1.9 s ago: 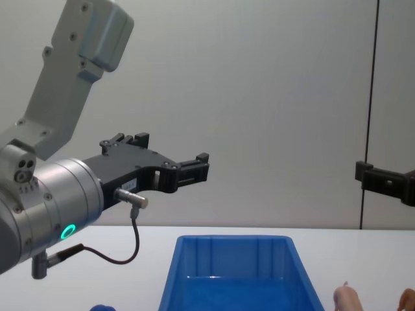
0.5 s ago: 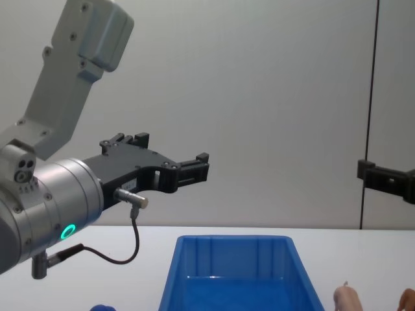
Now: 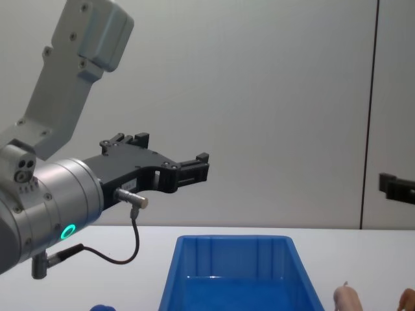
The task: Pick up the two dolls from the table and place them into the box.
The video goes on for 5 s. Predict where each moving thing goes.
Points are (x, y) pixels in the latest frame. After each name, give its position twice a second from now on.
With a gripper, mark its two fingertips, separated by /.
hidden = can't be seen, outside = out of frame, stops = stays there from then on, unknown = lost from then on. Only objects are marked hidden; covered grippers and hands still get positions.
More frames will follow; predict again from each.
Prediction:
brown toy lion: (410, 304) (410, 304) (410, 304) (410, 304) (410, 304) (408, 283) (393, 242) (341, 219) (286, 284) (258, 306) (254, 307)
right gripper: (383, 181)/(414, 164) (414, 224)/(414, 204) (410, 272)/(414, 251) (410, 301)/(414, 282) (414, 309)/(414, 295) (403, 290)/(414, 275) (383, 248)/(407, 236) (329, 227)/(356, 214) (275, 254)/(306, 237) (260, 261)/(307, 236) (298, 266)/(348, 242)

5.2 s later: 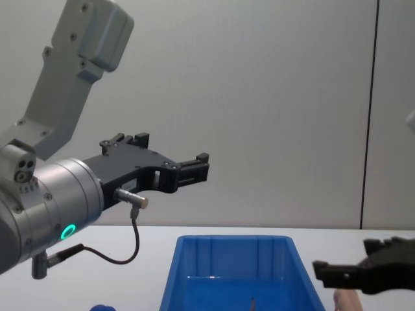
brown toy lion: (254, 307) (254, 307) (254, 307) (254, 307) (254, 307) (254, 307) (245, 308) (231, 308) (217, 309) (211, 309) (211, 309)
pink toy pig: (348, 301) (348, 301) (348, 301) (347, 297) (347, 276) (346, 255) (329, 258) (301, 277) (273, 295) (261, 303) (261, 303)
left gripper: (144, 138)/(204, 160) (144, 138)/(204, 160) (144, 138)/(204, 160) (144, 138)/(204, 160) (144, 138)/(204, 160) (144, 138)/(204, 160) (144, 138)/(204, 160) (144, 138)/(204, 160) (144, 138)/(204, 160) (137, 149)/(196, 171) (125, 167)/(184, 189)
right gripper: (317, 269)/(368, 246) (338, 299)/(389, 277) (335, 310)/(384, 294) (331, 308)/(372, 300) (335, 290)/(370, 281) (338, 273)/(367, 263) (322, 265)/(353, 251) (293, 262)/(332, 242) (265, 260)/(311, 233) (269, 259)/(317, 229) (294, 259)/(343, 229)

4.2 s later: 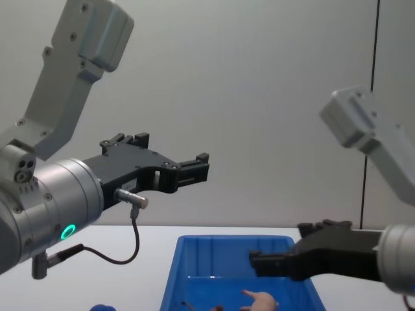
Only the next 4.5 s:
blue rounded toy: (102, 309) (102, 309) (102, 309) (102, 309) (102, 309) (102, 309) (102, 309) (98, 308) (102, 304) (128, 244)
left gripper: (144, 138)/(204, 160) (132, 156)/(191, 178) (120, 175)/(178, 196) (108, 193)/(165, 214) (94, 231)/(150, 246) (81, 268)/(135, 279) (68, 306)/(119, 310) (82, 310)/(109, 310) (87, 305)/(113, 310) (115, 242)/(138, 255)
right gripper: (254, 259)/(302, 229) (279, 259)/(327, 229) (304, 259)/(353, 229) (329, 260)/(378, 229) stops

